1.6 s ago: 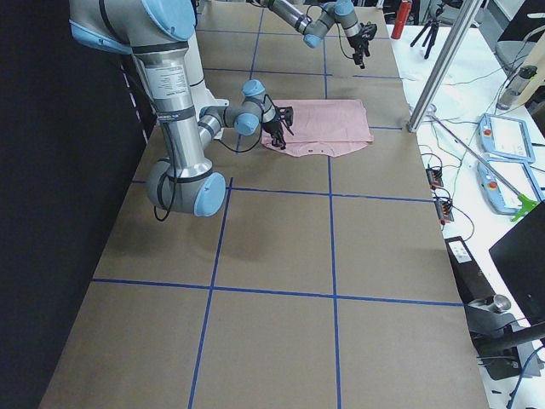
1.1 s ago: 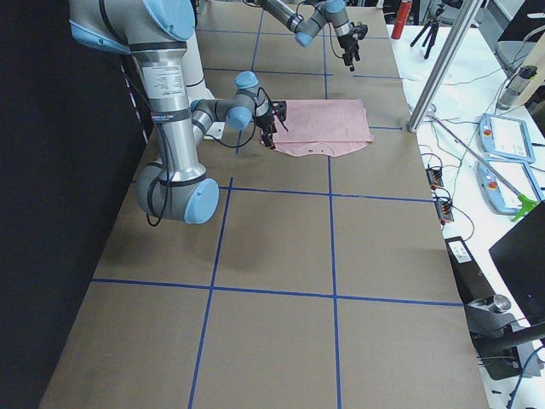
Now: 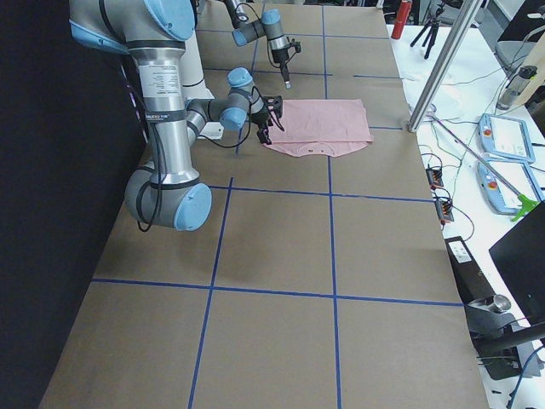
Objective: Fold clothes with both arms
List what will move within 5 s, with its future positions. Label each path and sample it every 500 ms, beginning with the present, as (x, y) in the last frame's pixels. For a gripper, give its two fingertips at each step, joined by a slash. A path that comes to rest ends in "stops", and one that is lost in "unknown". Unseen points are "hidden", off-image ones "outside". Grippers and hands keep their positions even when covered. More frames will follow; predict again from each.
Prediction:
robot's left gripper: (288, 87)/(289, 90) (277, 94)/(277, 98) (272, 97)/(272, 102) (267, 99)/(267, 104) (265, 100)/(266, 104) (264, 102)/(264, 105) stops

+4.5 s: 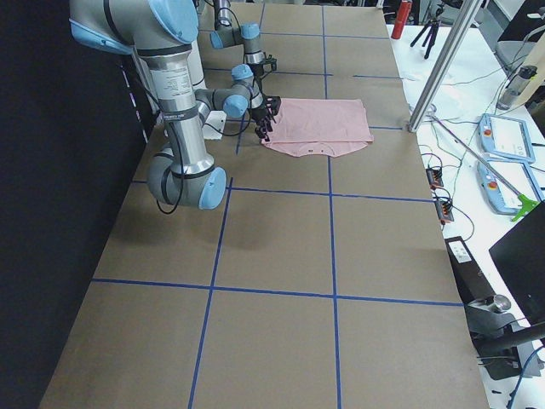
robot's left gripper: (261, 102)/(261, 102) (261, 102)/(261, 102) (261, 102)/(261, 102) (261, 102)/(261, 102) (261, 102)/(261, 102) (261, 102)/(261, 102) (261, 102)/(261, 102) (261, 102)/(261, 102) (261, 102)/(261, 102) (261, 100)/(261, 101) (257, 90)/(257, 90)
robot's right gripper: (271, 132)/(268, 141) (271, 136)/(269, 143) (271, 138)/(269, 144) (271, 139)/(269, 145) (271, 141)/(270, 143) (273, 140)/(271, 145) (272, 138)/(269, 147) (272, 140)/(269, 148) (271, 142)/(271, 143) (272, 140)/(272, 141) (269, 129)/(269, 130)

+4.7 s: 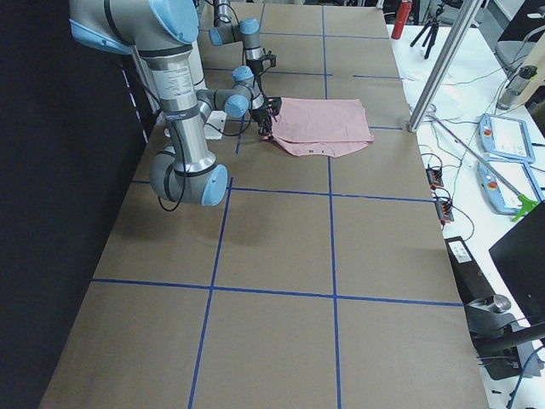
pink shirt: (318, 126) (304, 124) (290, 122) (291, 122) (296, 123) (300, 125) stops
robot's left gripper: (260, 99)/(260, 99) (253, 79)/(253, 79) (246, 58)/(246, 58) (280, 65)/(280, 66) (306, 78)/(306, 78) (313, 89)/(313, 89) (323, 84)/(323, 87) (335, 53)/(331, 63) (343, 4)/(334, 15) outside outside
robot's right gripper: (272, 138)/(272, 139) (264, 120)/(263, 121) (254, 109)/(254, 110) (279, 114)/(279, 115) (305, 125)/(305, 126) (318, 132)/(318, 133) (328, 128)/(328, 134) (336, 116)/(338, 128) (336, 117)/(342, 132) (316, 194)/(326, 215) (285, 252)/(290, 282)

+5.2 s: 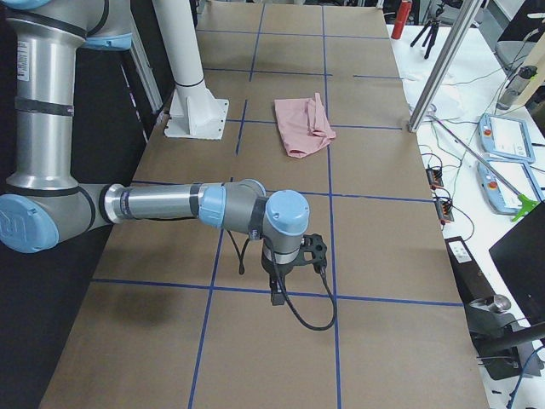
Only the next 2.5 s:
robot's right gripper: (274, 266)/(277, 297) (267, 273)/(269, 305) stops

